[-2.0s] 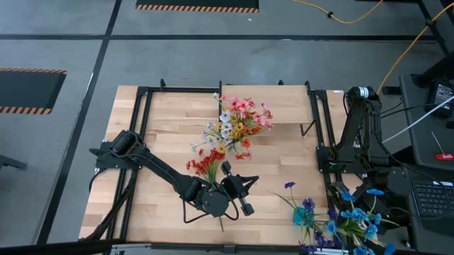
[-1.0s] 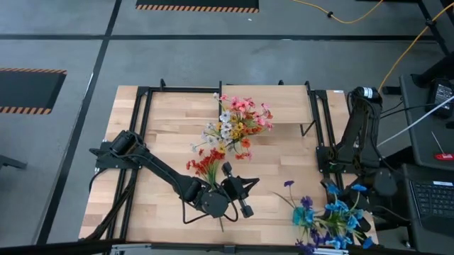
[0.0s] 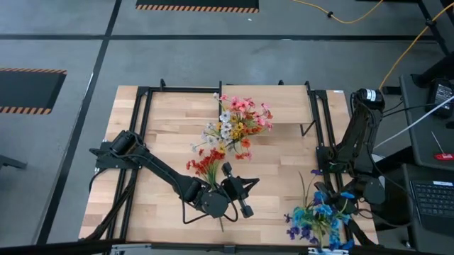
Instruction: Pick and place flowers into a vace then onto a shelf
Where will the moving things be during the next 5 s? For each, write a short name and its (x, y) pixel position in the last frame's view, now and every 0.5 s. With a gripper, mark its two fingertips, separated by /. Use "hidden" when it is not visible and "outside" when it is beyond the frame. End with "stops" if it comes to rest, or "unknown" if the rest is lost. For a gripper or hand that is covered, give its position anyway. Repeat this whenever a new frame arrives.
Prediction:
purple flower bunch: (305, 214) (308, 217) (312, 222) stops
robot's left gripper: (259, 179)/(259, 179) (260, 181)/(260, 181) (260, 182)/(260, 182) (260, 183)/(260, 184) (255, 188)/(255, 189) (235, 187)/(235, 188) (215, 190)/(215, 190) (212, 192)/(214, 192) (210, 193)/(217, 194) (211, 196)/(219, 197) (203, 199)/(207, 200)
robot's right gripper: (316, 221)/(315, 220) (315, 222)/(310, 214) (320, 217)/(313, 209) (320, 202)/(313, 193) (319, 186)/(314, 178) stops

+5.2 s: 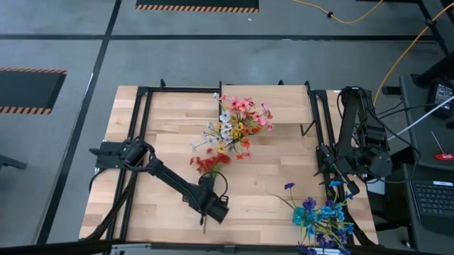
red flower bunch: (209, 178) (218, 185) (230, 195) (237, 198) (253, 196) (271, 181) (296, 173) (306, 162) (317, 150) (321, 152) (320, 153)
robot's left gripper: (203, 200)/(205, 201) (205, 211)/(205, 211) (217, 220)/(218, 220) (216, 221)/(216, 221) (232, 217)/(232, 217) (244, 194)/(244, 194) (269, 181)/(269, 181) (284, 165)/(284, 166) (288, 155)/(288, 155) (290, 155)/(290, 155) (294, 154)/(294, 154)
robot's right gripper: (319, 184)/(314, 176) (319, 184)/(314, 176) (319, 184)/(314, 176) (319, 184)/(314, 176) (319, 184)/(314, 176) (319, 184)/(314, 176) (319, 184)/(314, 176) (320, 179)/(316, 170) (327, 179)/(323, 170) (319, 161)/(317, 151) (311, 158)/(310, 148)

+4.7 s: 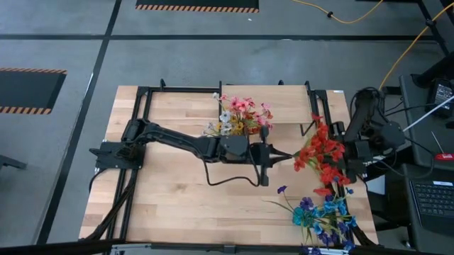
red flower bunch: (322, 154) (319, 152) (318, 153) (318, 154) (319, 154) (322, 153) (326, 151) (329, 156) (338, 175) (347, 195) (354, 214)
robot's left gripper: (292, 156)/(292, 156) (293, 154)/(293, 154) (293, 158)/(293, 158) (292, 158)/(292, 158) (292, 154)/(292, 154) (291, 153)/(291, 154) (285, 171)/(285, 178) (268, 198)/(269, 202) stops
robot's right gripper: (316, 160)/(314, 150) (308, 156)/(307, 146) (307, 157)/(305, 147) (298, 161)/(296, 151) (290, 159)/(289, 149) (290, 157)/(290, 155) (298, 158)/(298, 157) (305, 162)/(305, 162) (317, 183)/(317, 183) (324, 204)/(324, 203) (329, 217)/(329, 217)

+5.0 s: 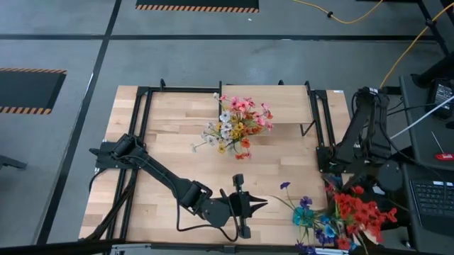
red flower bunch: (354, 214) (351, 220) (347, 223) (343, 226) (340, 225) (337, 225) (332, 223) (325, 220) (315, 216) stops
blue flower bunch: (329, 219) (329, 222) (328, 223) (326, 223) (325, 223) (324, 223) (323, 222) (323, 221) stops
purple flower bunch: (310, 221) (311, 220) (310, 220) (309, 220) (308, 219) (306, 218) (303, 217) (300, 217) (293, 215) stops
robot's right gripper: (329, 217)/(329, 217) (326, 224)/(326, 223) (323, 227)/(323, 227) (322, 228)/(321, 227) (314, 224)/(313, 223) (317, 227)/(314, 224) (322, 229)/(313, 221) (313, 223)/(306, 215) (306, 220)/(298, 212) stops

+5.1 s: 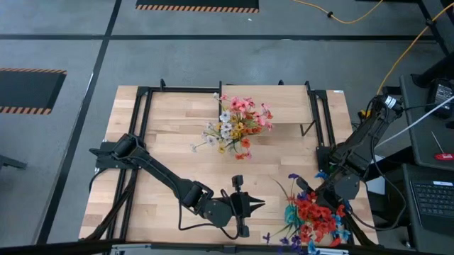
red flower bunch: (314, 217) (314, 217) (314, 219) (313, 219) (308, 215) (307, 216) (304, 218) (303, 218) (299, 214) (298, 213) (295, 204)
blue flower bunch: (321, 219) (321, 219) (323, 219) (323, 219) (321, 217) (324, 216) (328, 214) (327, 214) (318, 210) (316, 208) (314, 200)
robot's right gripper: (305, 219)/(298, 213) (304, 219)/(298, 213) (308, 221)/(296, 210) (310, 219)/(297, 208) (307, 216)/(294, 205) (309, 214)/(296, 203) (313, 213)/(300, 201) (313, 213)/(300, 201) (299, 206)/(289, 193) (299, 207)/(289, 194) (295, 197)/(287, 185)

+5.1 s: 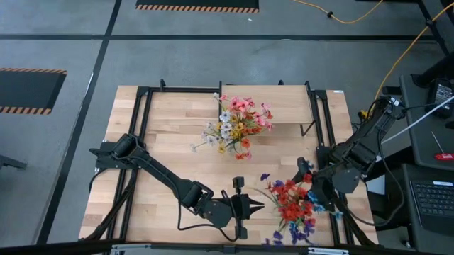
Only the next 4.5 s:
red flower bunch: (294, 202) (293, 204) (293, 205) (298, 206) (303, 206) (302, 205) (301, 203) (300, 203) (299, 208) (300, 206)
blue flower bunch: (314, 198) (319, 195) (324, 191) (331, 184) (338, 177) (341, 170) (343, 162) (340, 161) (332, 173) (333, 173)
purple flower bunch: (289, 215) (290, 216) (291, 216) (297, 215) (304, 213) stops
robot's right gripper: (296, 198)/(288, 186) (298, 201)/(290, 188) (303, 197)/(294, 183) (312, 191)/(303, 176) (319, 185)/(309, 169) (320, 175)/(312, 158) (320, 159)/(316, 140) (315, 162)/(310, 144) (308, 176)/(301, 161) (310, 165)/(310, 164)

